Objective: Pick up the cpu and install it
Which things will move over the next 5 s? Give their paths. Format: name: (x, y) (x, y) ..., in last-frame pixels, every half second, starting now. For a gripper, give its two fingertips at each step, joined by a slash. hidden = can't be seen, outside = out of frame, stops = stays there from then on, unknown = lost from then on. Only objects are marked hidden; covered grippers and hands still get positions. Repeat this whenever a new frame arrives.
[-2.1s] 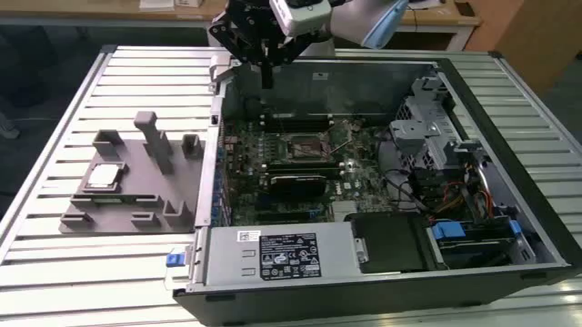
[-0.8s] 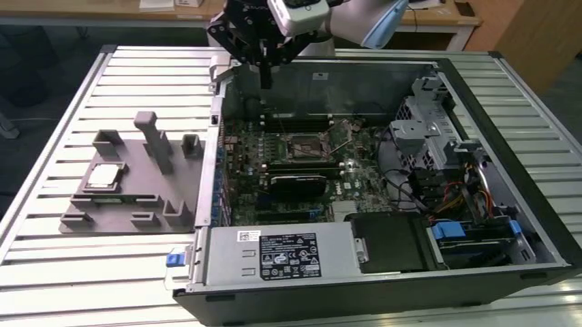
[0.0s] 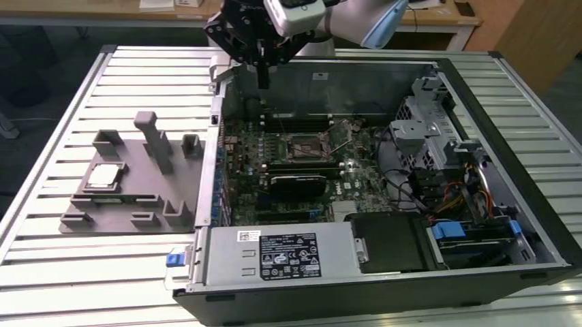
gripper: (265, 94)/(265, 94) (264, 94)/(263, 94) (262, 94)/(262, 94) (260, 94)/(260, 94) (258, 94)/(257, 94) (256, 94)/(256, 94) (254, 94)/(254, 94) (252, 94)/(251, 94) (250, 94)/(249, 94) (248, 94)/(247, 94) (245, 94)/(244, 94)

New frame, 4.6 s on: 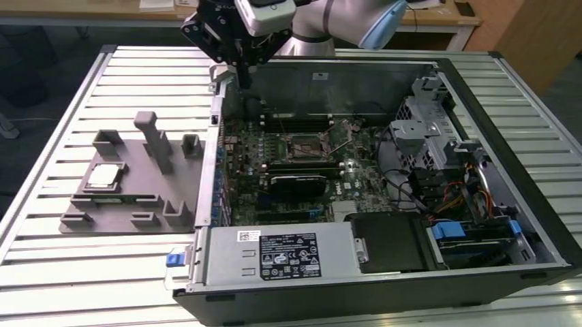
gripper: (247, 94)/(247, 94) (244, 94)/(244, 94) (241, 94)/(240, 94) (237, 94)/(237, 94) (234, 94)/(233, 94) (230, 94)/(230, 94) (227, 94)/(227, 94) (225, 94)/(224, 94) (222, 94)/(221, 94) (219, 95)/(219, 95) (213, 95)/(213, 95)

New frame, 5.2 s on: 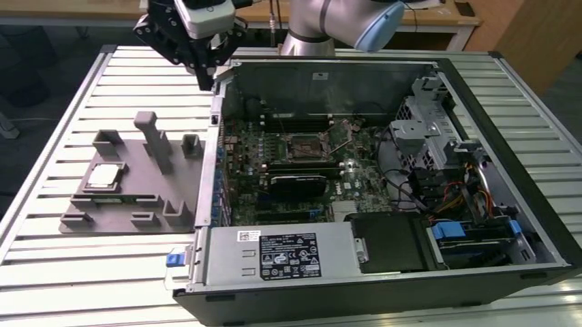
gripper: (210, 96)/(210, 96) (202, 96)/(201, 96) (195, 97)/(194, 97) (188, 98)/(188, 98) (183, 99)/(182, 99) (177, 100)/(176, 100) (171, 101)/(170, 101) (165, 102)/(164, 102) (158, 104)/(157, 104) (153, 106)/(152, 106) (148, 107)/(147, 107)

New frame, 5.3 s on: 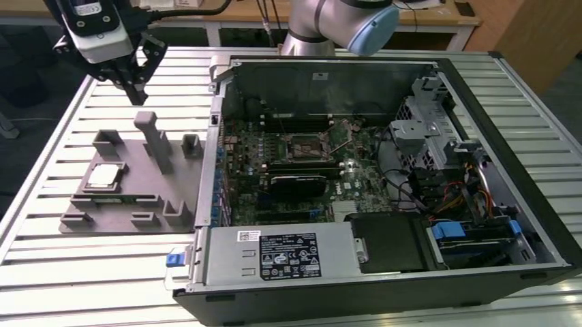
gripper: (145, 108)/(145, 108) (141, 110)/(140, 109) (137, 111)/(136, 111) (133, 112)/(132, 112) (129, 113)/(128, 113) (125, 114)/(124, 114) (120, 116)/(120, 116) (117, 118)/(116, 118) (114, 121)/(113, 121) (110, 124)/(110, 124) (108, 126)/(107, 126)

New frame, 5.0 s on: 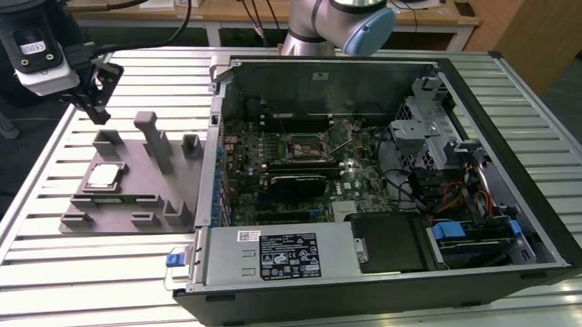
gripper: (108, 126)/(107, 126) (107, 127)/(107, 127) (107, 126)/(107, 126) (107, 127)/(107, 127) (107, 128)/(107, 128) (107, 128)/(107, 128) (108, 130)/(108, 130) (109, 132)/(108, 132) (109, 135)/(108, 135) stops

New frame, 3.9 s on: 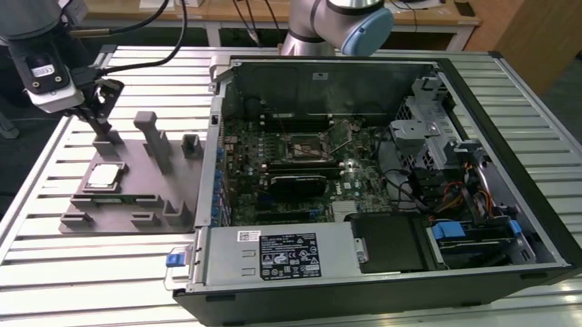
gripper: (109, 135)/(108, 135) (109, 136)/(108, 136) (107, 138)/(107, 138) (105, 139)/(105, 139) (104, 140)/(103, 140) (102, 142)/(102, 142) (100, 144)/(100, 144) (99, 147)/(99, 147) (98, 149)/(98, 149) stops

